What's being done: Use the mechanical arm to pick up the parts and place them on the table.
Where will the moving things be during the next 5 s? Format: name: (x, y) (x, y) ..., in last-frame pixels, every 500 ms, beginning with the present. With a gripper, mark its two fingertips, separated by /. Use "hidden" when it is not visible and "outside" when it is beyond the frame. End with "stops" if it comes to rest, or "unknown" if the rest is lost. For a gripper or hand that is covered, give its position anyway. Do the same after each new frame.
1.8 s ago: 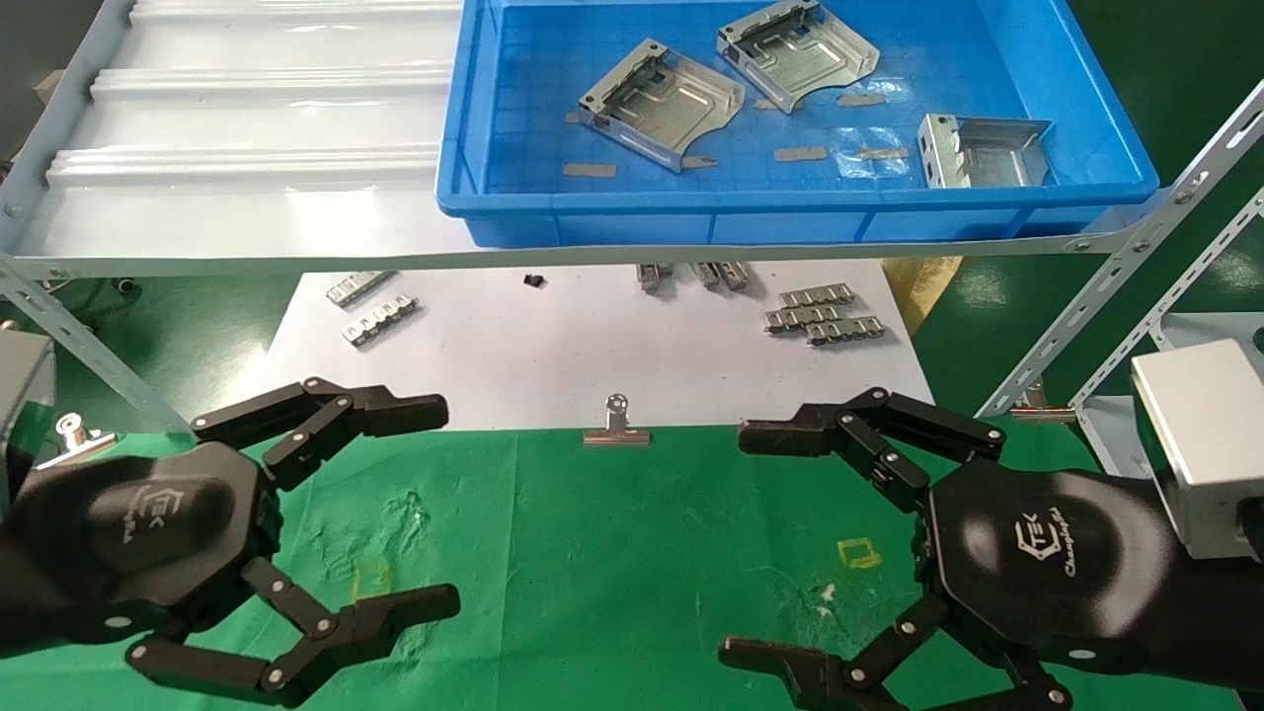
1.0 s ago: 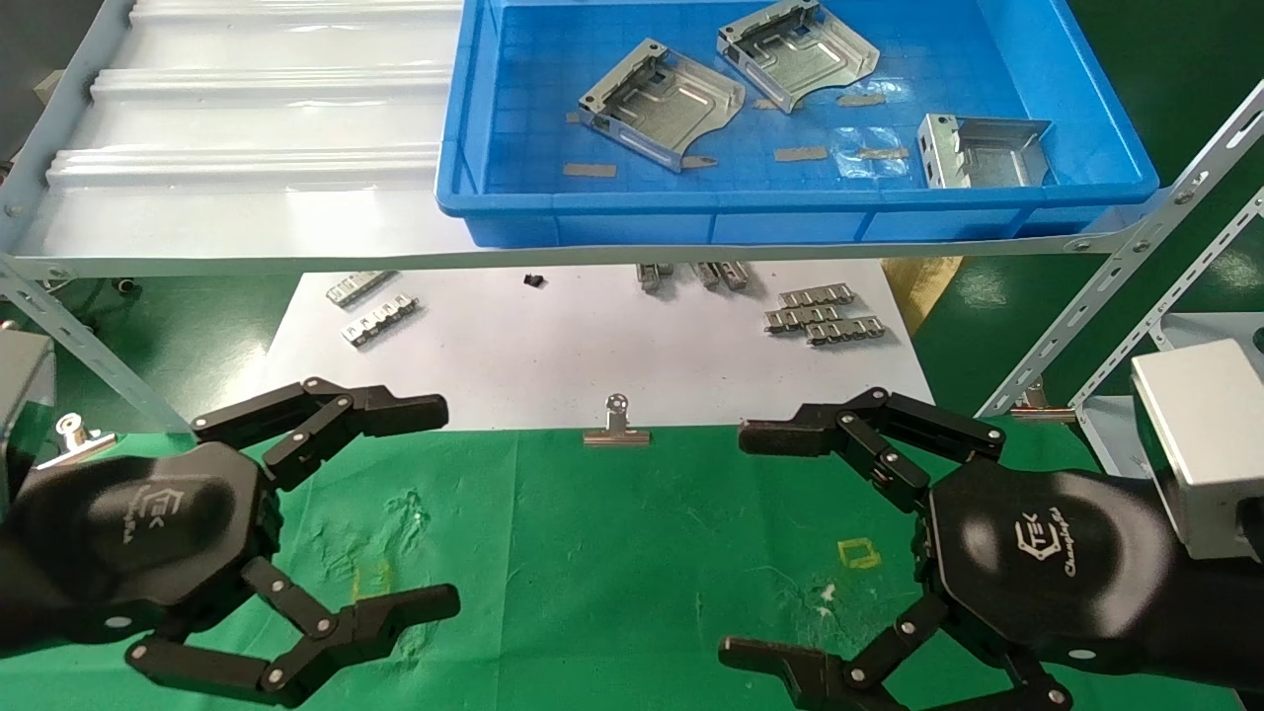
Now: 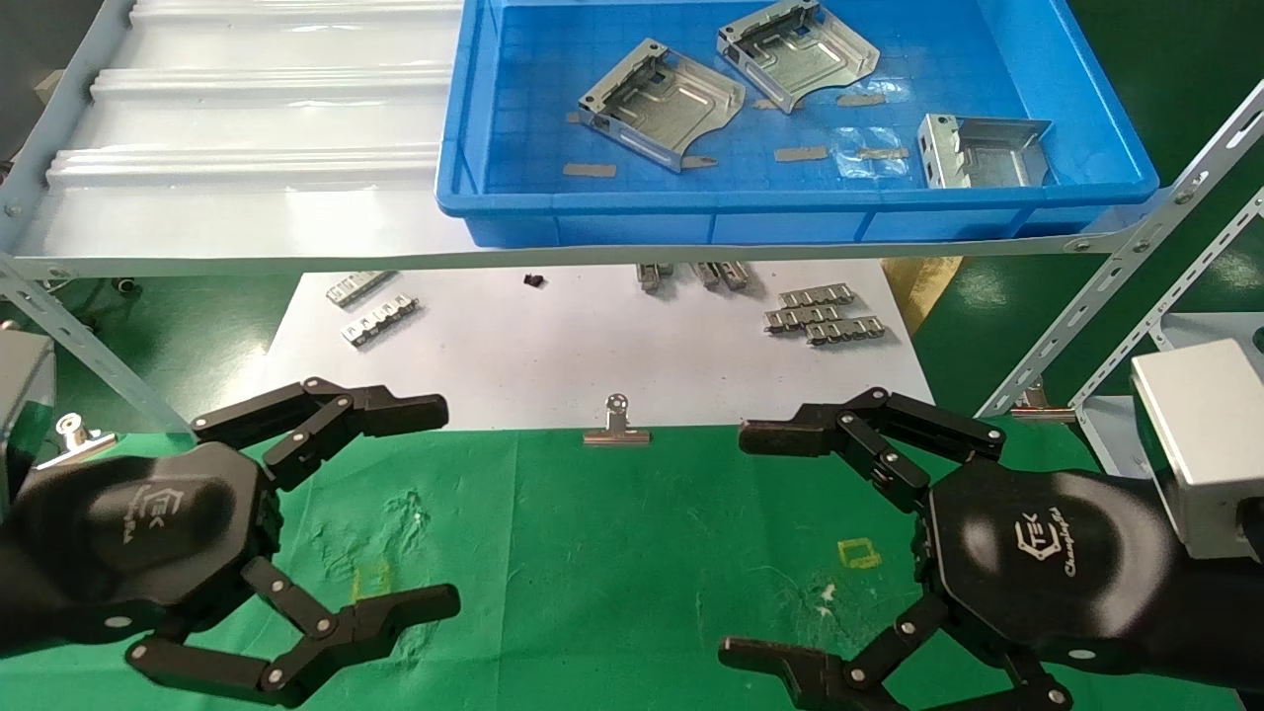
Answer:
robot's left gripper: (463, 640)/(471, 446) (463, 640)/(471, 446) (463, 640)/(471, 446) (463, 640)/(471, 446) (466, 637)/(473, 448) (483, 609)/(486, 466) (500, 565)/(500, 500) (504, 542)/(504, 520) stops
robot's right gripper: (745, 674)/(749, 495) (745, 674)/(749, 495) (745, 674)/(749, 495) (745, 674)/(749, 495) (745, 674)/(749, 495) (745, 674)/(749, 495) (671, 406)/(702, 282) (599, 100)/(657, 31) (602, 104)/(659, 40) (606, 155)/(659, 95) (618, 175)/(664, 125)

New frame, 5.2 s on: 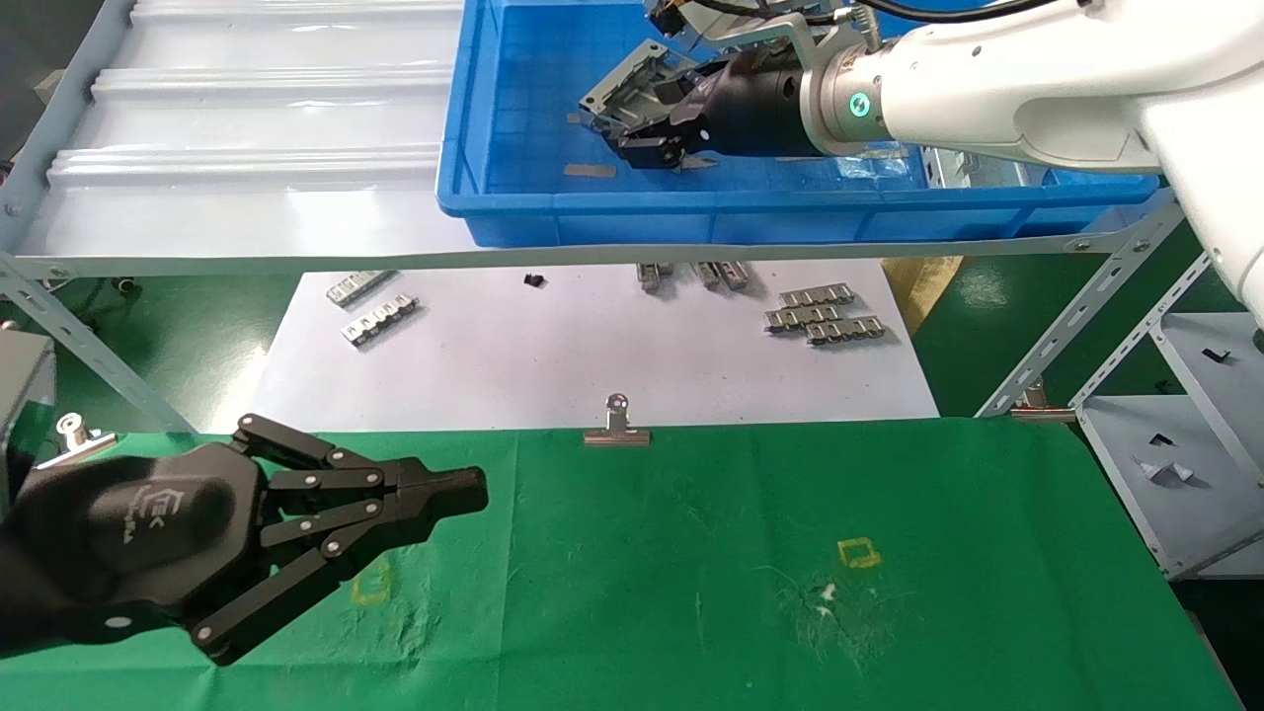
stamped metal bracket: (662, 105) (691, 83) (673, 28) (667, 22) (696, 145) (760, 361) (829, 587) (897, 583) (881, 574) (877, 550) (892, 533)
robot's left gripper: (504, 536)/(504, 526) (504, 536)/(504, 526) (504, 536)/(504, 526) (503, 549)/(503, 514) (493, 588)/(494, 481) (472, 627)/(478, 454) (463, 640)/(471, 446) stops
robot's right gripper: (628, 165)/(669, 123) (649, 142)/(668, 123) (637, 89)/(642, 84) (632, 87)/(635, 83) (674, 236)/(675, 231) (767, 477)/(766, 470) (862, 698)/(860, 690) (916, 683)/(915, 677) (900, 663)/(898, 658) (888, 627)/(886, 622) (892, 606)/(891, 600)

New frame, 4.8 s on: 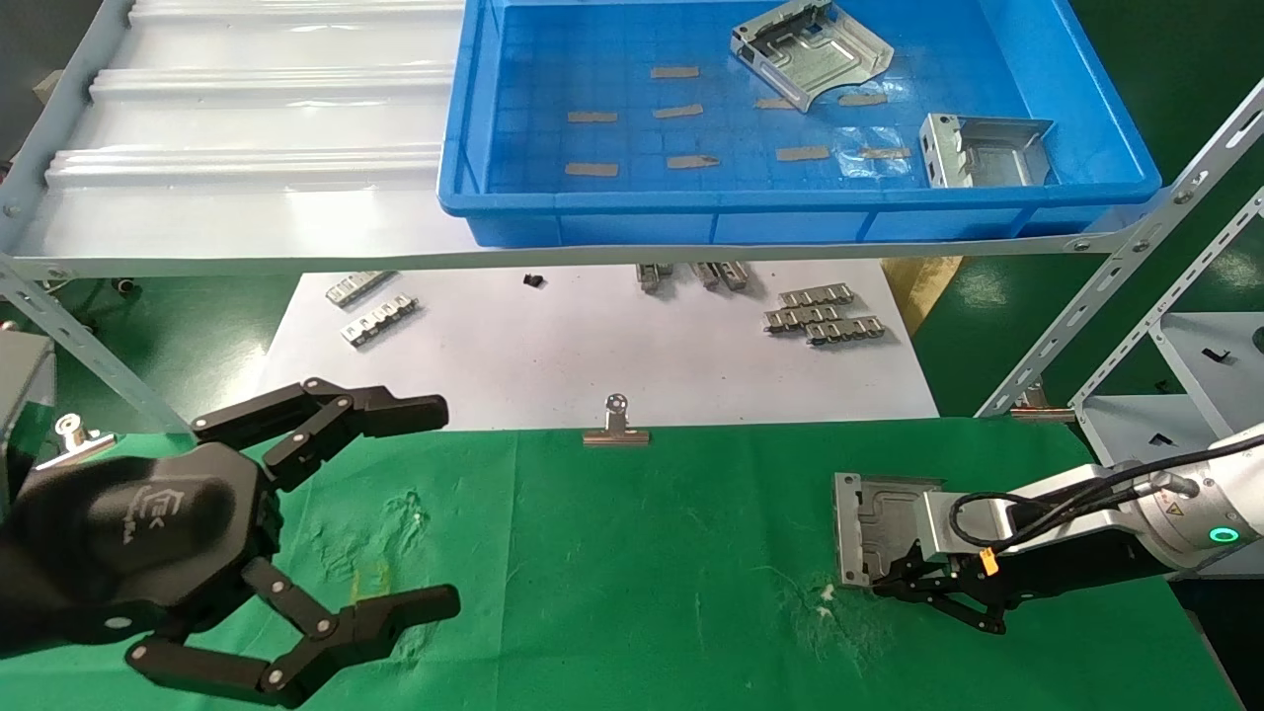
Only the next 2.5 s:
robot's right gripper: (892, 611)/(891, 606) (881, 609)/(877, 596) (782, 602)/(774, 549) (769, 631)/(757, 536) (712, 664)/(705, 541) (689, 671)/(687, 531)

